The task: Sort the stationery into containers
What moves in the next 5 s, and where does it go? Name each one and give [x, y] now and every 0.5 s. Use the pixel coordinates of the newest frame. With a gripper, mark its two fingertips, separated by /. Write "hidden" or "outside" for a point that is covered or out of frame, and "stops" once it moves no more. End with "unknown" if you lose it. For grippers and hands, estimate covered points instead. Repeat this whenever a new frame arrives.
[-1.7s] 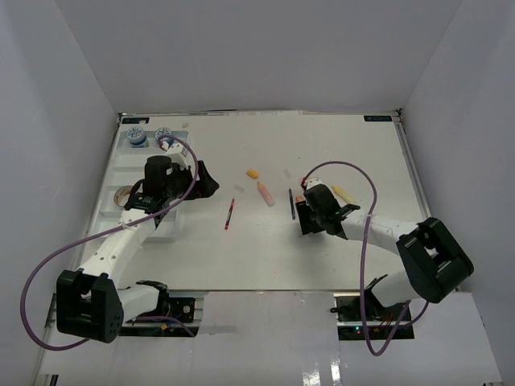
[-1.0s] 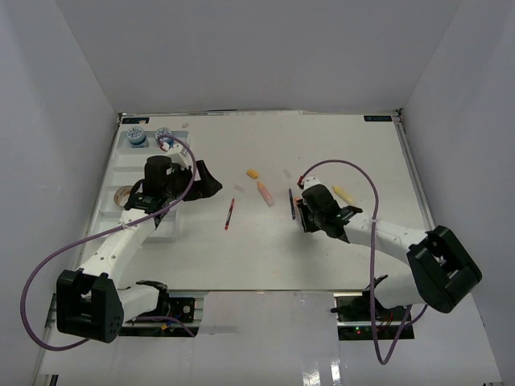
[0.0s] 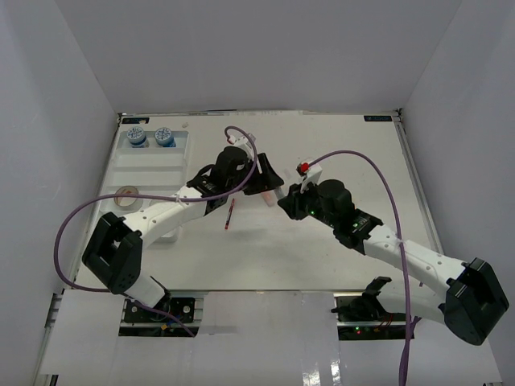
grey highlighter with orange cap: [276, 187] [231, 173] [184, 163] [153, 158] [148, 154] [146, 154] hidden [144, 154] stops
robot's left gripper: [268, 185]/[283, 181] [267, 176]/[272, 175] [165, 154]/[168, 150] [144, 155]/[145, 151] [136, 159]/[140, 145] [119, 157]/[129, 136] [169, 173]/[189, 162] [185, 189]/[206, 184] [187, 188]/[208, 184] [202, 192]/[220, 187] [244, 188]/[262, 186]
robot's right gripper: [278, 201]/[284, 198] [267, 207]/[285, 196] [276, 208]/[297, 195] [282, 212]/[303, 200] [285, 214]/[306, 202] [292, 213]/[314, 202] [280, 203]/[303, 191] [265, 201]/[281, 191] [267, 201]/[274, 197] [275, 215]/[280, 211] [269, 209]/[274, 205]

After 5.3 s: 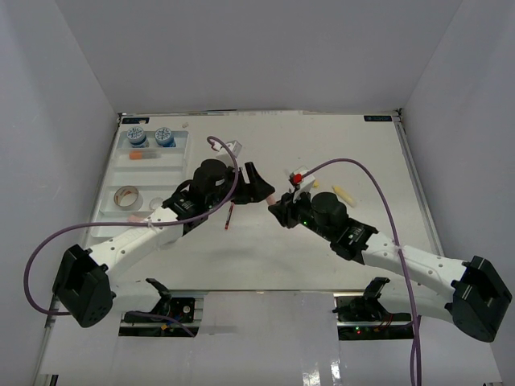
peach highlighter body: [270, 198] [270, 196] [267, 193] [267, 194] [268, 195] [269, 195] [274, 194] [286, 189] [300, 187] [304, 190] [305, 191]
robot's left gripper: [257, 189]/[274, 188] [269, 187]/[272, 187] [267, 183]/[270, 184] [267, 188]/[269, 190] [273, 190]/[274, 193] [274, 190]/[275, 193] [274, 189]/[275, 193] [252, 173]/[268, 186] [241, 166]/[264, 159] [241, 175]/[258, 166] [243, 176]/[256, 169]
robot's right gripper: [269, 206]/[275, 203] [269, 205]/[275, 202] [265, 217]/[284, 201] [269, 215]/[280, 193] [261, 213]/[266, 194] [260, 210]/[261, 200] [260, 209]/[260, 205] [276, 202]/[278, 199] [293, 199]/[296, 196] [296, 201]/[299, 198] [296, 203]/[299, 200]

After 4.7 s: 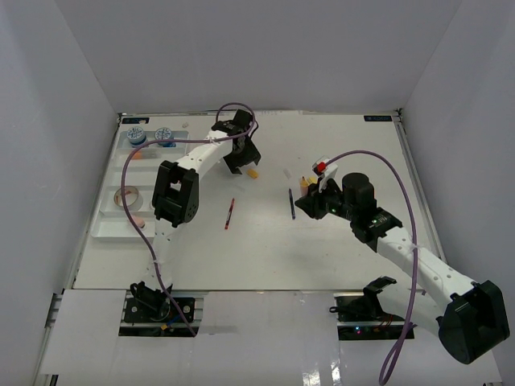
peach highlighter body: [305, 191] [305, 192] [296, 192] [282, 191] [267, 190] [259, 185] [255, 179] [252, 172] [250, 168] [248, 164] [248, 163]
yellow-orange highlighter cap: [252, 173] [252, 173] [250, 166] [247, 155] [245, 145] [245, 150] stops
robot's left gripper: [241, 173]/[255, 164] [245, 176]/[256, 169] [248, 174]/[253, 171] [244, 165]/[250, 163] [242, 140]/[247, 140] [243, 147]/[248, 148] stops
robot's right gripper: [296, 202]/[299, 199] [296, 203]/[299, 201] [296, 204]/[299, 201] [284, 209]/[287, 207] [258, 204]/[260, 201] [249, 198]/[252, 196] [246, 191]/[248, 189] [243, 186]/[246, 183] [242, 183]/[244, 181] [239, 179]/[242, 177] [240, 179]/[243, 176]

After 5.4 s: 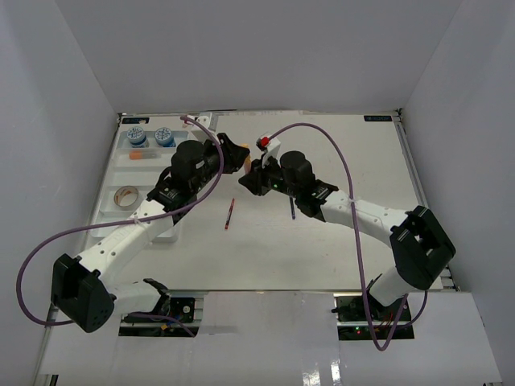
peach highlighter body: [248, 163] hidden hidden hidden [254, 157] [259, 162] [258, 167] [257, 168] [257, 168] [258, 165] [258, 158]
yellow-orange highlighter cap: [245, 151] [245, 150] [246, 149] [247, 147] [253, 145] [257, 151] [255, 158] [254, 158] [254, 157] [255, 154] [256, 146]
robot's left gripper: [242, 149]/[247, 149] [241, 150]/[248, 149] [239, 156]/[251, 155] [232, 154]/[252, 153] [219, 144]/[241, 149] [242, 133]/[255, 148] [253, 140]/[259, 151] [258, 146]/[259, 150] [258, 150]/[259, 154] [260, 148]/[262, 152] [261, 143]/[263, 147]
robot's right gripper: [240, 178]/[243, 176] [239, 178]/[242, 176] [238, 174]/[241, 172] [238, 172]/[241, 170] [246, 168]/[249, 166] [249, 181]/[251, 178] [249, 182]/[250, 179] [248, 183]/[249, 179] [248, 184]/[249, 181] [251, 181]/[251, 178] [250, 174]/[250, 171]

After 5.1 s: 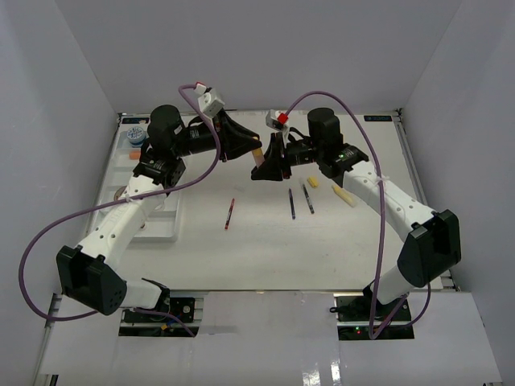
peach highlighter body: [258, 158] [264, 155] [269, 153] [262, 157] [244, 163] [212, 164] [159, 155] [150, 157] [149, 159] [149, 161] hidden
yellow-orange highlighter cap: [256, 146] [262, 143] [267, 140] [260, 144] [241, 151] [206, 153] [147, 149] [137, 154] [136, 156] [137, 161] [137, 162]
robot's left gripper: [261, 143]/[263, 147] [263, 138]/[265, 143] [271, 133]/[273, 138] [274, 152]/[275, 156] [272, 157]/[274, 161] [196, 141]/[200, 140] [144, 148]/[146, 144] [131, 148]/[132, 145] [128, 155]/[134, 144] [116, 151]/[128, 134] [189, 164]/[208, 157]
robot's right gripper: [250, 174]/[250, 171] [252, 168]/[252, 164] [257, 167]/[257, 163] [260, 172]/[260, 160] [264, 188]/[267, 164] [278, 193]/[290, 175] [284, 201]/[298, 183] [285, 205]/[298, 188] [286, 205]/[300, 188] [293, 198]/[313, 186] [326, 189]/[350, 190]

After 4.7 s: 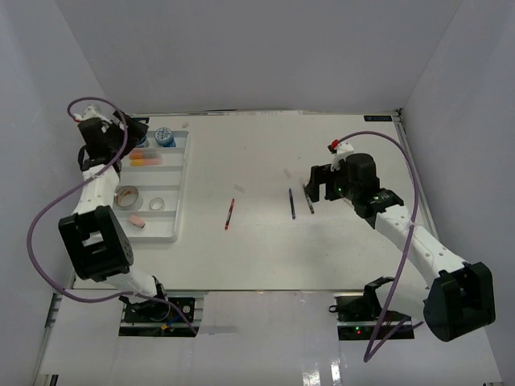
yellow highlighter body: [344, 195] [344, 195] [344, 195] [343, 196] [342, 196] hidden hidden [285, 180] [280, 182] stops
robot's left gripper: [131, 142]/[147, 126] [188, 171]/[209, 165] [188, 171]/[208, 166] [187, 169]/[208, 165] [187, 169]/[207, 164] [188, 166]/[208, 162] [215, 170]/[232, 165] [260, 168]/[277, 164] [274, 169]/[280, 167] stops
robot's right gripper: [306, 188]/[329, 182] [332, 187]/[356, 189] [336, 193]/[356, 191] [339, 202]/[355, 200] [340, 206]/[352, 204] [344, 207]/[350, 206] [321, 194]/[328, 193] [285, 195]/[290, 191] [280, 196]/[286, 192] [277, 197]/[289, 190] [275, 205]/[293, 189]

